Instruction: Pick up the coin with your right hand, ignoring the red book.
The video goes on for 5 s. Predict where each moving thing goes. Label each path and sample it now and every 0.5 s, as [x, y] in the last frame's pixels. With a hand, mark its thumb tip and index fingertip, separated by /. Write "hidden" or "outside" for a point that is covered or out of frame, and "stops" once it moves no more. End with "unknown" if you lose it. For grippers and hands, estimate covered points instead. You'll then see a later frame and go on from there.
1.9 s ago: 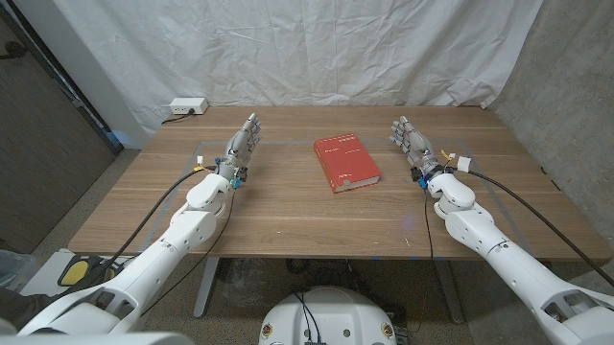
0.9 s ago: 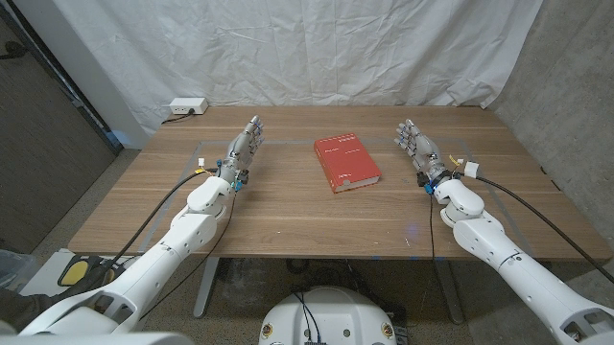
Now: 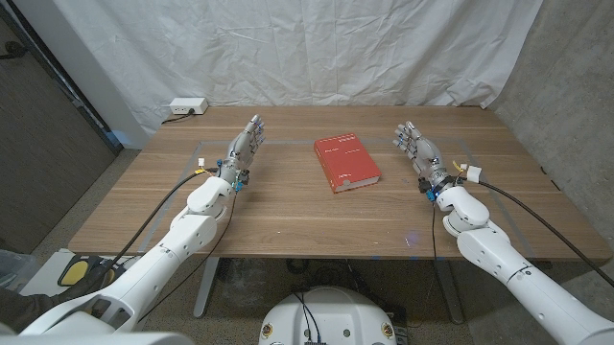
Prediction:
right robot hand: [413, 136]/[409, 123] [413, 140]/[409, 126] [411, 143]/[406, 127] [410, 146]/[404, 131] [410, 149]/[403, 134] [409, 150]/[402, 136] [408, 152]/[400, 137] [404, 154]/[396, 140] [400, 156]/[391, 142] [396, 158]/[387, 144] [392, 160]/[384, 146]

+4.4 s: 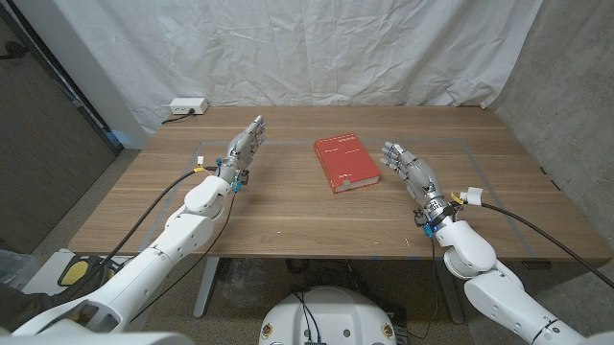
right robot hand: [396, 157]/[388, 144] [393, 159]/[385, 146] [390, 161]/[382, 147] [387, 161]/[380, 148] [380, 160]/[378, 148] [375, 162]/[376, 149] [371, 164]/[373, 150] [368, 166]/[370, 151] [365, 168]/[367, 152] [363, 170]/[364, 154] [361, 174]/[361, 157]

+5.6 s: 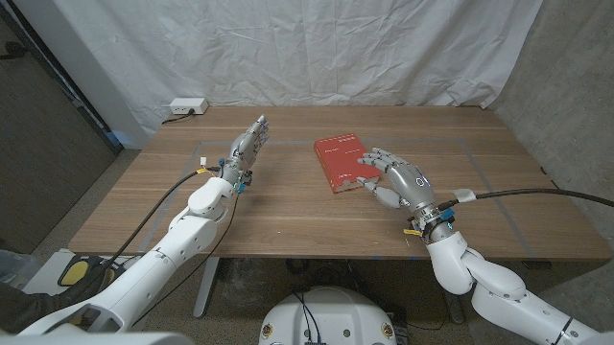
right robot hand: [358, 178]/[358, 160] [355, 180]/[354, 162] [352, 182]/[351, 164] [350, 188]/[348, 170] [352, 193]/[347, 174] [353, 193]/[341, 176] [352, 192]/[340, 176] [350, 191]/[340, 176] [349, 189]/[341, 175] stops

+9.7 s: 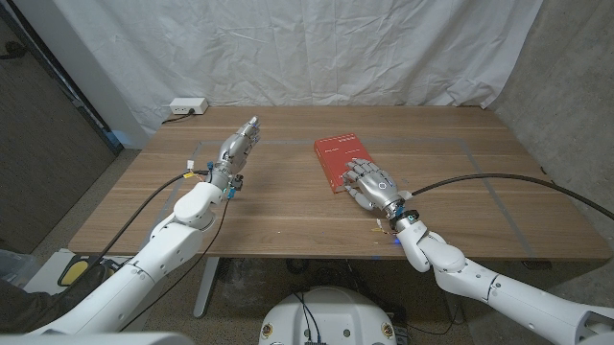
small silver coin: [346, 182] [346, 182] [346, 182] [346, 180] [345, 178] [346, 175] [348, 172] [350, 167] [352, 162] [350, 156] [348, 151]
right robot hand: [345, 187]/[342, 179] [346, 185]/[344, 179] [346, 183]/[345, 179] [345, 181]/[345, 177] [344, 179]/[344, 175] [345, 176]/[346, 171] [347, 173]/[347, 169] [349, 168]/[349, 164] [351, 163]/[352, 159] [349, 157]/[350, 153] [346, 152]/[347, 148]

